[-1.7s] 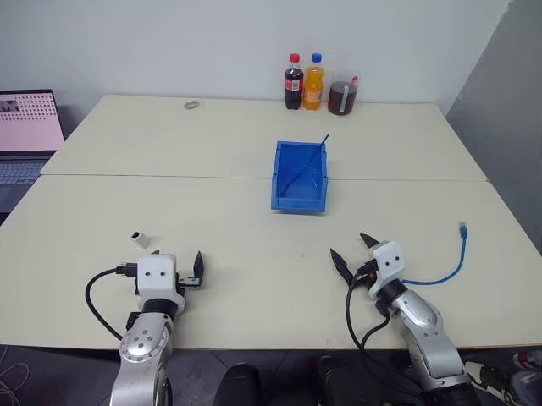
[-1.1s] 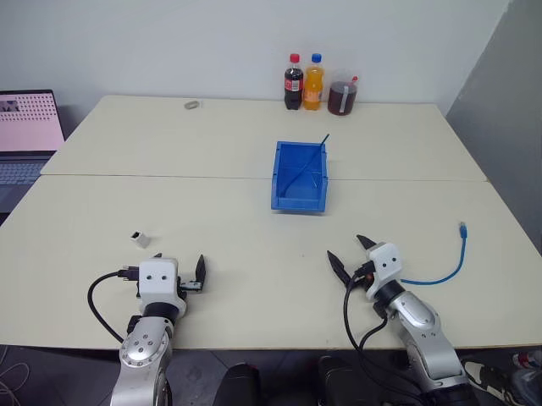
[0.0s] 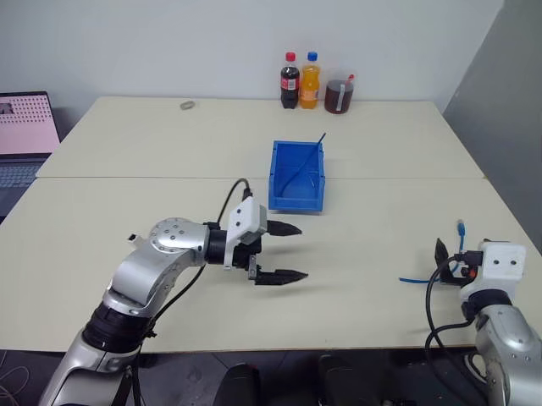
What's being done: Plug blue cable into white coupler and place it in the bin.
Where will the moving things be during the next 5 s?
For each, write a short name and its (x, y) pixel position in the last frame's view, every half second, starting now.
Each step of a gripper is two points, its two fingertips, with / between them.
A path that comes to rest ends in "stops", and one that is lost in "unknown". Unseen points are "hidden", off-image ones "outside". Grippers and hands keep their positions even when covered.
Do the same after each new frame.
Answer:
blue ethernet cable: (451, 271) (457, 273) (463, 276) (422, 272) (327, 261) (312, 266) stops
left gripper: (302, 233)/(308, 275) (305, 236)/(310, 278) (308, 239)/(311, 282) (284, 247)/(289, 287) (225, 262)/(237, 296) (210, 267)/(223, 300) (225, 262)/(237, 295) (242, 263)/(251, 285) (250, 269)/(253, 275) (248, 268)/(253, 277) (247, 256)/(256, 279)
right gripper: (438, 238)/(485, 239) (444, 236)/(476, 235) (451, 234)/(468, 232) (398, 239)/(403, 235) (278, 253)/(279, 249) (268, 274)/(266, 258) (286, 287)/(283, 249) (298, 282)/(301, 240) (303, 279)/(311, 238) (307, 284)/(316, 245) (309, 293)/(319, 253)

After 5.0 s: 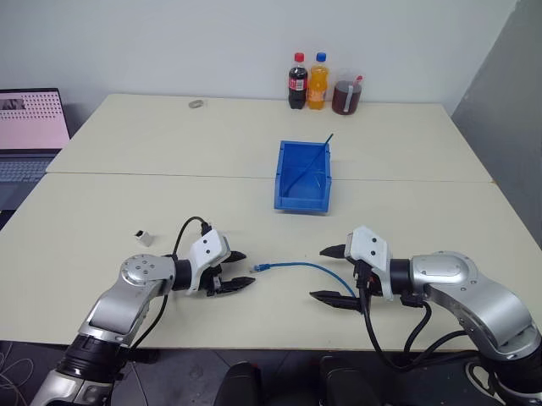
blue ethernet cable: (311, 267) (313, 266) (320, 253) (342, 213) (368, 176) (374, 170) (378, 169) (381, 168) (380, 170) (376, 176) (377, 176)
left gripper: (247, 256)/(256, 279) (255, 263)/(260, 275) (264, 260)/(266, 265) (278, 235)/(280, 240) (291, 214)/(294, 219) (293, 212)/(296, 217) (295, 213)/(298, 217) (294, 214)/(300, 221) (267, 219)/(286, 231) (215, 221)/(252, 230) (165, 250)/(202, 237)
right gripper: (309, 293)/(319, 253) (309, 292)/(319, 251) (308, 291)/(320, 251) (300, 267)/(316, 238) (290, 222)/(308, 210) (287, 208)/(305, 201) (289, 206)/(299, 201) (290, 204)/(294, 200) (291, 208)/(294, 204) (290, 215)/(295, 211) (295, 221)/(299, 217)

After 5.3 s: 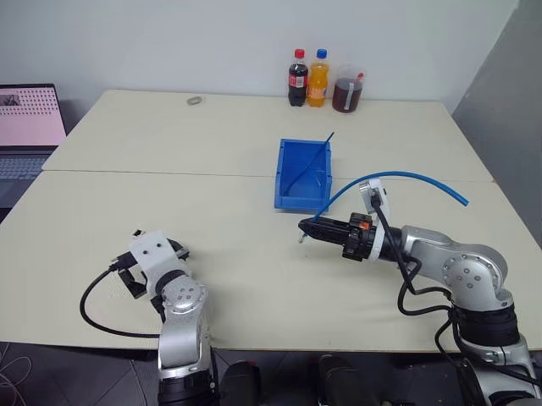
blue ethernet cable: (378, 177) (379, 173) (379, 173) (379, 173) (379, 189) (380, 208) (381, 228) (362, 247) (319, 262) (306, 277) (304, 279)
white coupler: (141, 239) hidden hidden hidden hidden hidden (252, 258) (259, 281) stops
left gripper: (135, 267)/(173, 242) (140, 251)/(175, 231) (135, 250)/(169, 228) (139, 244)/(154, 233) (172, 245)/(180, 244) (213, 249)/(218, 256) (254, 252)/(257, 267) (261, 274)/(263, 290) stops
right gripper: (298, 225)/(302, 221) (297, 222)/(301, 218) (297, 222)/(301, 218) (297, 222)/(301, 218) (300, 230)/(304, 225) (304, 240)/(308, 234) (308, 250)/(312, 243) (291, 249)/(294, 242) (256, 263)/(258, 254) (253, 272)/(255, 264) (254, 272)/(256, 263)

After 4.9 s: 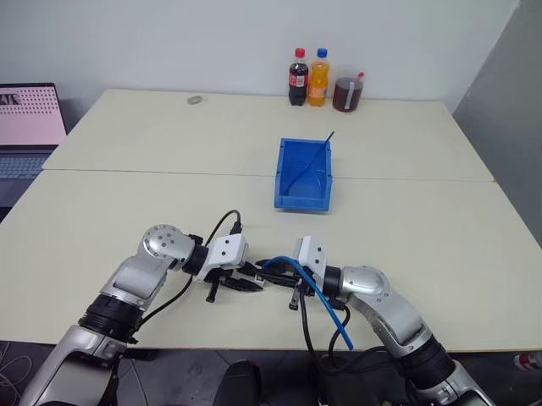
blue ethernet cable: (305, 277) (301, 288) (295, 286) (290, 283) (290, 288) (289, 293) (286, 293) (284, 285) (288, 272) (315, 263) (306, 271)
right gripper: (253, 271)/(256, 263) (255, 274)/(257, 265) (255, 274)/(257, 265) (255, 273)/(257, 265) (256, 274)/(258, 265) (256, 275)/(257, 266) (254, 276)/(255, 267) (248, 274)/(251, 267) (247, 276)/(251, 268) (257, 282)/(260, 273) (254, 272)/(257, 265)

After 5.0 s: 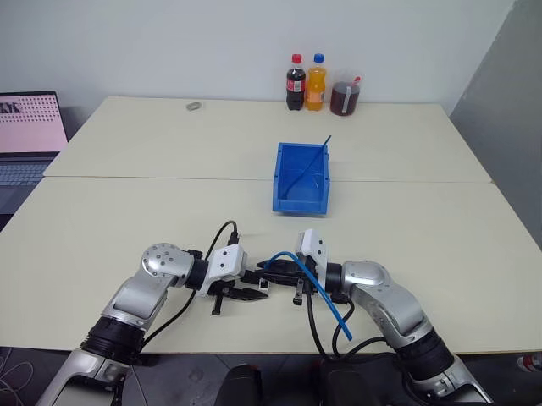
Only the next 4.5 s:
blue ethernet cable: (306, 271) (305, 276) (304, 281) (303, 285) (303, 288) (296, 292) (323, 255) (349, 128) (315, 142) (298, 163)
white coupler: (264, 287) (263, 288) (262, 289) (260, 291) (260, 292) (259, 293) (279, 264) (304, 171) (292, 191) (307, 193)
left gripper: (265, 281)/(268, 296) (264, 281)/(267, 297) (262, 282)/(266, 297) (261, 283)/(265, 298) (261, 284)/(264, 299) (260, 286)/(264, 301) (237, 259)/(244, 286) (243, 185)/(265, 216) (239, 165)/(264, 193) (227, 165)/(257, 189)
right gripper: (254, 272)/(257, 265) (253, 276)/(256, 268) (252, 279)/(255, 271) (251, 282)/(254, 273) (251, 285)/(254, 277) (250, 287)/(253, 278) (272, 251)/(275, 243) (306, 156)/(308, 151) (295, 156)/(297, 151) (303, 140)/(325, 132)

